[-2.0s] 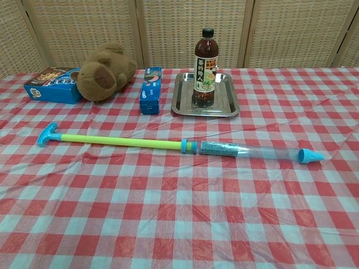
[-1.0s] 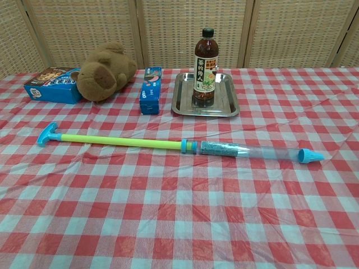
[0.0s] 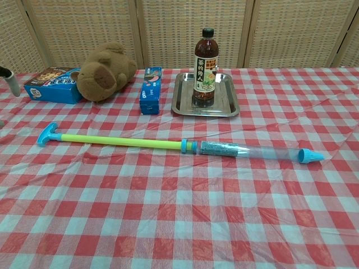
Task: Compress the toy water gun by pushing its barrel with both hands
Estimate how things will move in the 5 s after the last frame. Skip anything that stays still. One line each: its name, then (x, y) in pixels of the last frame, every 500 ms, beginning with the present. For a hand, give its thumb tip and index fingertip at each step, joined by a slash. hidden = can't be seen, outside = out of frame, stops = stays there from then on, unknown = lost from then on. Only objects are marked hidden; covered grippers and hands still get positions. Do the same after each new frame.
blue and green toy water gun: (181, 146) (181, 146) (181, 146) (181, 146) (182, 146) (181, 146) (181, 146) (181, 146) (188, 133) (190, 111) (191, 84)
left robot hand: (2, 123)/(17, 94) (40, 121)/(50, 104) (55, 133)/(62, 120) (61, 137)/(66, 128) (62, 138)/(68, 133) (60, 141)/(67, 130) (60, 142)/(68, 132) (63, 144)/(69, 135) (62, 133)/(68, 124) (52, 118)/(57, 109) (47, 101)/(51, 92)

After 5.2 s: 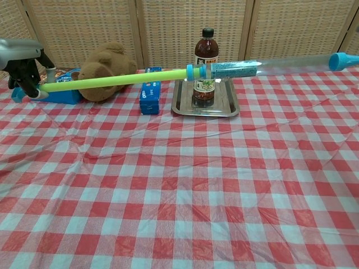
blue and green toy water gun: (192, 73) (196, 74) (197, 73) (195, 72) (192, 73) (192, 73) (191, 74) (189, 81) (188, 90) (188, 95) (188, 99)
left robot hand: (47, 95)/(51, 85) (49, 84)/(53, 74) (48, 81)/(53, 71) (43, 80)/(47, 69) (38, 81)/(43, 70) (37, 82)/(42, 70) (44, 84)/(51, 72) (70, 94)/(76, 82) (93, 103)/(98, 91) (105, 105)/(109, 94) (113, 106)/(118, 96)
right robot hand: outside (352, 84)/(334, 40) (346, 91)/(331, 51) (346, 94)/(337, 61) (346, 95)/(344, 69) (346, 93)/(347, 70) (334, 90)/(335, 69) (308, 93)/(307, 72) (284, 101)/(282, 79) (274, 107)/(269, 84) (270, 113)/(260, 88)

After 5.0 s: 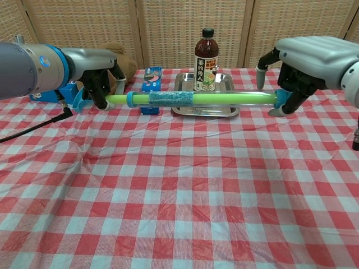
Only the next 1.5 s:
blue and green toy water gun: (188, 99) (182, 140) (180, 143) (180, 143)
left robot hand: (113, 106)/(118, 96) (101, 112)/(118, 86) (91, 109)/(112, 69) outside
right robot hand: (270, 113)/(260, 88) (300, 128)/(274, 67) (323, 130)/(295, 62) outside

